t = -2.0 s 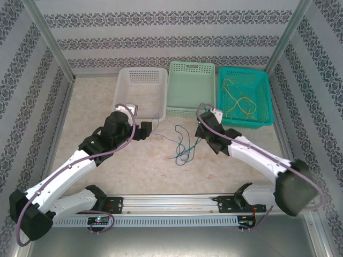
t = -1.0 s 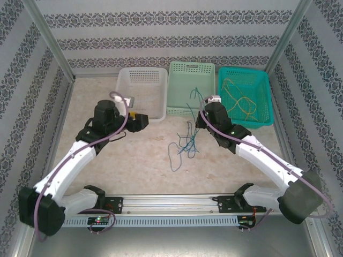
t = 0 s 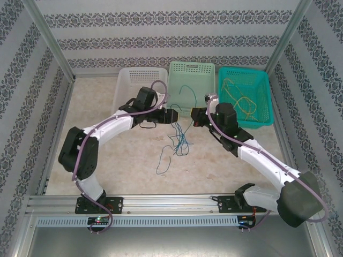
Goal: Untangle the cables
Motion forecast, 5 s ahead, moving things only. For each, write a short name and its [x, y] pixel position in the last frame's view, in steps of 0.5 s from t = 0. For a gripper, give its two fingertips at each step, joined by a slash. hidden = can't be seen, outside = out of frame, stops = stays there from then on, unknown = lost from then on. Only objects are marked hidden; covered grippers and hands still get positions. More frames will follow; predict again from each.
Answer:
white plastic basket: [140, 94] [137, 93] [136, 92] [136, 92] [136, 92] [136, 92] [136, 92] [136, 92] [136, 92] [136, 92] [133, 91]
short blue cable: [178, 137] [180, 145] [180, 143] [182, 143] [184, 142] [184, 142] [184, 142] [184, 142] [179, 141] [172, 139] [159, 135]
short green cable: [178, 135] [179, 143] [180, 143] [183, 143] [185, 143] [185, 143] [185, 143] [185, 142] [178, 142] [172, 141] [177, 147]
long green cable: [188, 115] [193, 127] [195, 126] [198, 124] [199, 123] [200, 122] [200, 122] [201, 121] [200, 120] [201, 120] [222, 120]
light blue cable: [169, 154] [169, 160] [171, 160] [176, 160] [177, 160] [177, 160] [177, 160] [178, 160] [175, 162] [180, 166] [205, 171]
long blue cable: [180, 134] [180, 147] [182, 146] [186, 146] [188, 146] [188, 146] [188, 146] [188, 145] [183, 145] [179, 144] [199, 160]
robot's left gripper: [170, 118]/[178, 118] [170, 122]/[178, 120] [169, 125]/[178, 124] [179, 128]/[188, 130] [178, 127]/[186, 133] [176, 126]/[186, 128] [178, 134]/[188, 130] [182, 132]/[191, 127] [185, 129]/[188, 128] [181, 127]/[181, 127] [159, 123]/[159, 123]
robot's right gripper: [191, 109]/[192, 109] [195, 120]/[195, 120] [200, 118]/[200, 118] [201, 117]/[201, 117] [201, 115]/[201, 115] [202, 116]/[202, 116] [204, 115]/[204, 115] [204, 114]/[204, 114] [202, 115]/[202, 115] [205, 115]/[205, 115] [235, 109]/[235, 109]

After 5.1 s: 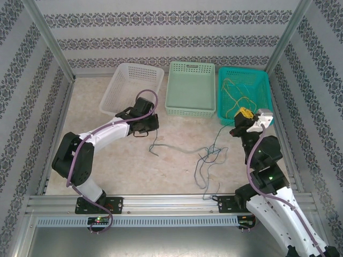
short blue cable: [155, 134] [155, 134] [154, 126] [155, 119] [155, 116] [154, 113] [142, 104] [136, 93] [142, 102] [144, 105] [145, 106]
short green cable: [178, 148] [176, 150] [174, 147] [173, 144] [173, 142] [173, 141] [176, 138] [175, 137] [176, 135] [179, 128] [185, 120]
long green cable: [228, 120] [225, 117] [215, 100] [193, 132] [193, 145] [193, 146] [193, 149] [193, 151] [193, 152] [187, 152] [184, 149]
light blue cable: [213, 173] [209, 167] [206, 165] [204, 167] [205, 168] [205, 168] [204, 170] [203, 170] [202, 170] [201, 168] [199, 165]
long blue cable: [205, 165] [204, 166] [203, 165] [203, 165] [203, 165] [203, 166] [199, 168] [197, 168] [195, 168] [188, 164] [181, 160]
robot's left gripper: [156, 125]/[156, 125] [156, 125]/[156, 125] [156, 118]/[156, 118] [158, 113]/[158, 113] [157, 110]/[157, 110] [158, 109]/[158, 109] [143, 100]/[143, 100] [134, 82]/[134, 82] [129, 92]/[146, 90] [137, 99]/[154, 99] [144, 111]/[157, 110]
robot's right gripper: [241, 108]/[241, 108] [237, 104]/[237, 104] [227, 86]/[227, 86] [197, 123]/[199, 123] [175, 133]/[187, 132] [162, 136]/[171, 133] [172, 131]/[172, 131] [172, 132]/[172, 132] [171, 127]/[171, 127] [174, 115]/[174, 115] [184, 102]/[184, 102]

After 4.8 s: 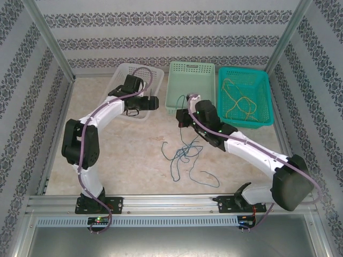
white plastic basket: [131, 91] [136, 94] [138, 96] stops
short blue cable: [144, 105] [148, 107] stops
short green cable: [182, 122] [190, 116] [194, 113] [196, 111] [198, 109] [205, 107] [215, 106] [215, 91] [201, 83] [188, 87] [183, 90]
long green cable: [181, 151] [191, 146] [196, 143] [198, 142] [199, 141] [199, 137] [198, 131] [195, 128] [190, 126] [186, 123] [185, 119]
light blue cable: [199, 167] [197, 162] [197, 161] [198, 161] [198, 161] [197, 158] [193, 153] [191, 149] [189, 147] [187, 146] [186, 145]
robot's left gripper: [140, 105]/[155, 105] [148, 112]/[159, 111] [159, 116]/[171, 113] [157, 107]/[172, 111] [181, 131]/[189, 142] [189, 135]/[192, 140] [187, 133]/[187, 134] [185, 140]/[185, 140] [179, 139]/[179, 139] [176, 135]/[176, 135] [174, 133]/[174, 133]
robot's right gripper: [177, 111]/[177, 111] [187, 99]/[187, 99] [192, 96]/[192, 96] [191, 97]/[191, 97] [197, 92]/[197, 92] [195, 93]/[195, 93] [212, 98]/[212, 98] [223, 80]/[224, 80] [210, 60]/[210, 60] [188, 63]/[204, 69] [194, 68]/[209, 72]

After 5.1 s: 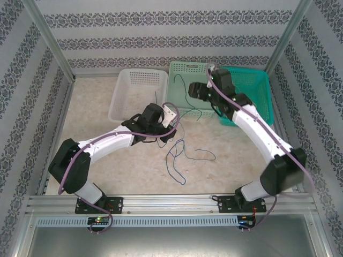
long green cable: [184, 118] [185, 116] [185, 115] [185, 115] [185, 114] [185, 114] [185, 114] [185, 113] [184, 112] [184, 109] [190, 106]
robot's left gripper: [175, 131]/[175, 131] [177, 130]/[177, 131] [177, 130]/[177, 130] [176, 130]/[176, 130] [177, 130]/[177, 130] [176, 130]/[176, 130] [176, 129]/[176, 130] [176, 129]/[177, 129] [177, 130]/[178, 130] [168, 123]/[182, 131] [163, 121]/[178, 128]
robot's right gripper: [193, 88]/[207, 90] [187, 124]/[198, 123] [180, 129]/[192, 127] [183, 122]/[192, 121] [179, 116]/[187, 118] [180, 111]/[186, 114] [183, 112]/[188, 114] [181, 110]/[186, 113] [177, 106]/[179, 107] [177, 102]/[177, 102] [190, 88]/[190, 88]

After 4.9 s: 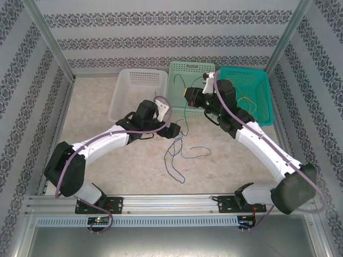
long green cable: [189, 106] [193, 104] [194, 105] [197, 107] [203, 110] [206, 106] [206, 104] [206, 103] [213, 105] [244, 102] [233, 95]
light blue cable: [188, 145] [187, 145] [186, 144] [184, 142] [183, 137] [196, 139] [197, 139] [197, 139] [187, 134] [169, 126] [165, 123]
robot's left gripper: [164, 121]/[179, 128] [166, 119]/[180, 125] [178, 119]/[185, 121] [168, 119]/[168, 119] [165, 110]/[168, 107] [165, 109]/[176, 109] [175, 127]/[185, 130] [183, 124]/[188, 126] [172, 118]/[172, 118] [154, 114]/[154, 114] [143, 109]/[143, 109]
robot's right gripper: [185, 91]/[185, 91] [190, 87]/[190, 87] [188, 89]/[188, 89] [201, 97]/[201, 97] [210, 99]/[211, 99] [214, 88]/[214, 88] [214, 84]/[214, 84] [213, 83]/[213, 84] [226, 85]/[226, 85] [246, 94]/[246, 94] [250, 92]/[251, 92]

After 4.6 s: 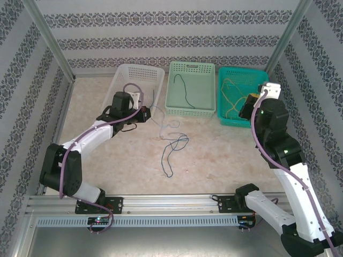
long green cable: [248, 102] [228, 92] [208, 82] [197, 81] [190, 87] stops
light blue cable: [166, 125] [164, 123] [162, 120] [160, 117] [159, 112] [155, 108] [149, 98] [143, 88] [138, 81] [142, 83] [146, 92]
long blue cable: [173, 152] [173, 152] [173, 152] [173, 152] [171, 152] [166, 150] [163, 149] stops
robot's left gripper: [150, 112]/[150, 112] [144, 109]/[144, 109] [144, 111]/[144, 111] [143, 108]/[143, 108] [142, 100]/[142, 100] [141, 94]/[141, 94] [139, 85]/[139, 85] [123, 52]/[123, 52] [130, 65]/[130, 65] [132, 70]/[132, 70] [135, 81]/[135, 81]
robot's right gripper: [253, 95]/[253, 95] [245, 86]/[245, 86] [223, 62]/[223, 62] [201, 61]/[204, 63] [193, 75]/[206, 84] [196, 80]/[205, 85] [187, 90]/[197, 94] [183, 112]/[193, 114] [187, 120]/[197, 122] [184, 126]/[194, 128] [174, 106]/[182, 110]

